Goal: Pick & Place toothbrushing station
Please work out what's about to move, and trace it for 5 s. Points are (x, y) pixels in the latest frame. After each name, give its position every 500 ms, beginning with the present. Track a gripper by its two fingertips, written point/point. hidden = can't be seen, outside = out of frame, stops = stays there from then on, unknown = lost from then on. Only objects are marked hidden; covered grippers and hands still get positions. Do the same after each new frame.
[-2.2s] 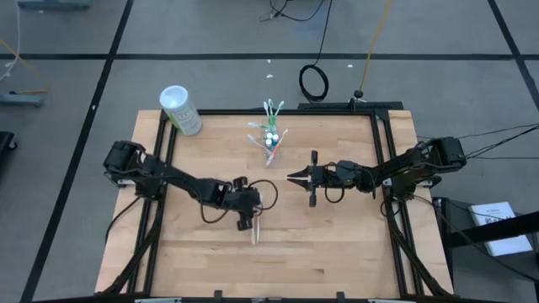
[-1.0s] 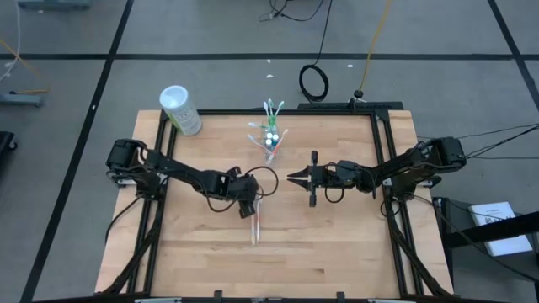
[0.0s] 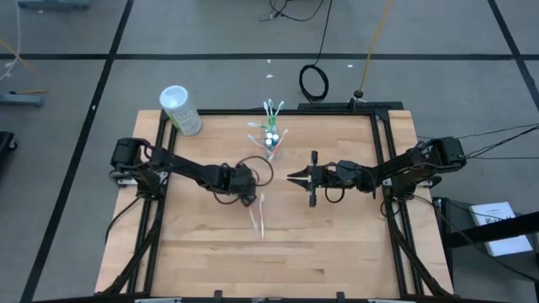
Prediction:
pink toothbrush: (249, 208) (224, 207) (224, 210) (224, 210) (224, 210) (224, 210) hidden hidden hidden hidden (274, 145)
robot's left gripper: (239, 182)/(246, 190) (203, 185)/(212, 190) (225, 192)/(229, 201) (242, 216)/(239, 227) (237, 223)/(233, 234) (236, 221)/(232, 231) (245, 227)/(244, 230) (267, 209)/(266, 212) (278, 154)/(279, 157) (277, 127)/(278, 130) (282, 123)/(283, 125)

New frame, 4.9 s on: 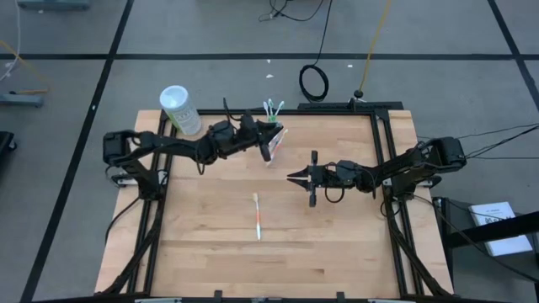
robot's left gripper: (281, 123)/(282, 125) (282, 125)/(283, 127) (279, 126)/(280, 128) (276, 128)/(278, 130) (275, 129)/(277, 131) (274, 126)/(280, 134) (280, 141)/(284, 152) (279, 181)/(279, 194) (255, 191)/(261, 200) (248, 193)/(256, 201) (250, 194)/(258, 201)

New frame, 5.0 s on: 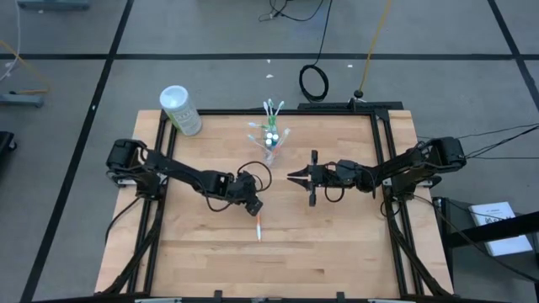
orange and white toothbrush: (258, 217) (255, 215) (252, 213) (248, 202) (253, 184) (257, 178) hidden (269, 144) (273, 147) (269, 149) (267, 149)
robot's left gripper: (250, 194)/(258, 201) (253, 196)/(261, 203) (254, 196)/(259, 200) (259, 191)/(260, 192) (264, 175)/(265, 175) (269, 170)/(269, 170) (272, 150)/(273, 151) (274, 129)/(274, 129) (281, 130)/(281, 131) (278, 135)/(278, 135) (270, 135)/(270, 136)

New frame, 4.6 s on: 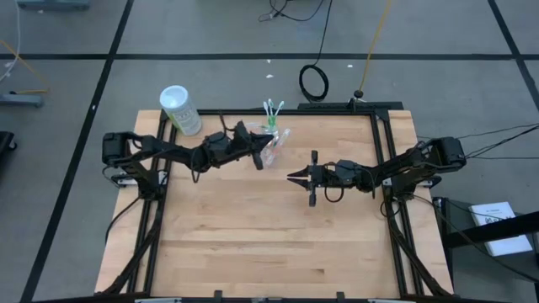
robot's left gripper: (275, 135)/(275, 135) (270, 135)/(270, 136) (270, 136)/(270, 137) (270, 138)/(270, 138) (272, 141)/(272, 141) (272, 141)/(273, 142) (272, 141)/(272, 142) (238, 152)/(238, 154) (213, 163)/(213, 164) (210, 174)/(210, 175) (210, 178)/(210, 179)
robot's right gripper: (287, 178)/(287, 176) (287, 178)/(287, 175) (287, 178)/(287, 175) (287, 178)/(287, 175) (287, 177)/(287, 175) (287, 177)/(287, 175) (287, 177)/(288, 175) (288, 177)/(288, 175) (316, 166)/(316, 163) (330, 163)/(330, 161) (336, 168)/(336, 166)

